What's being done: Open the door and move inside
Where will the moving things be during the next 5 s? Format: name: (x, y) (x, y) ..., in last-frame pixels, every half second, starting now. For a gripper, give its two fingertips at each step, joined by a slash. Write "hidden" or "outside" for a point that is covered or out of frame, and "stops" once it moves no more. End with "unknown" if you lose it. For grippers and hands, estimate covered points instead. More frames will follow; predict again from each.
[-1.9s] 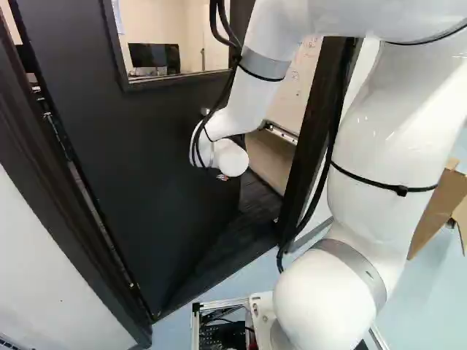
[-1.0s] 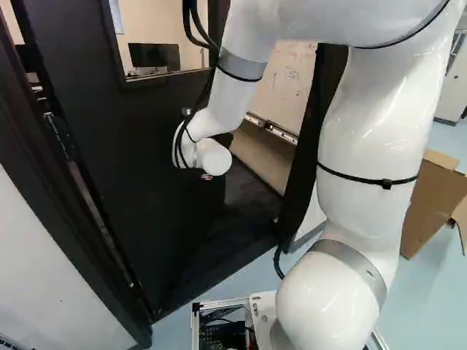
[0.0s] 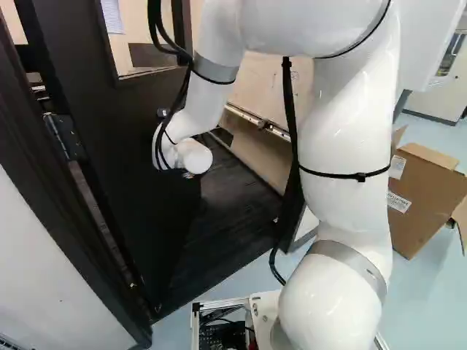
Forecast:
dark door with window: (129, 126) (121, 127) (112, 128) (105, 129) (98, 130) (91, 131) (87, 132) (82, 133) (79, 134) stops
robot's right gripper: (158, 137)/(188, 136) (146, 138)/(177, 136) (133, 139)/(165, 135) (127, 139)/(159, 134) (121, 139)/(153, 134) (111, 139)/(144, 133) (109, 139)/(142, 133) (117, 138)/(149, 133) (128, 137)/(159, 132) (136, 136)/(167, 131) (145, 135)/(175, 130)

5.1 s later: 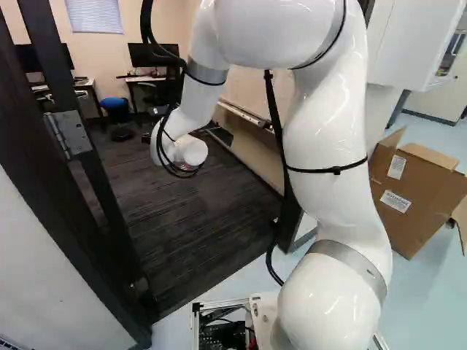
dark door with window: (78, 134) (78, 134) (78, 134) (78, 134) (78, 134) (79, 134) (81, 135) (83, 136) (87, 137) (96, 139) (100, 145)
robot's right gripper: (148, 134)/(177, 130) (168, 133)/(197, 130) (195, 136)/(224, 133) (220, 144)/(249, 142) (234, 152)/(265, 151) (241, 158)/(272, 156) stops

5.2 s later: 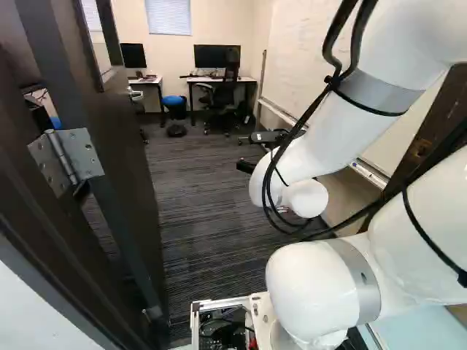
dark door with window: (101, 148) (89, 163) (74, 181) (63, 195) (57, 203) (50, 225) (42, 266) (32, 305) (24, 330) hidden hidden

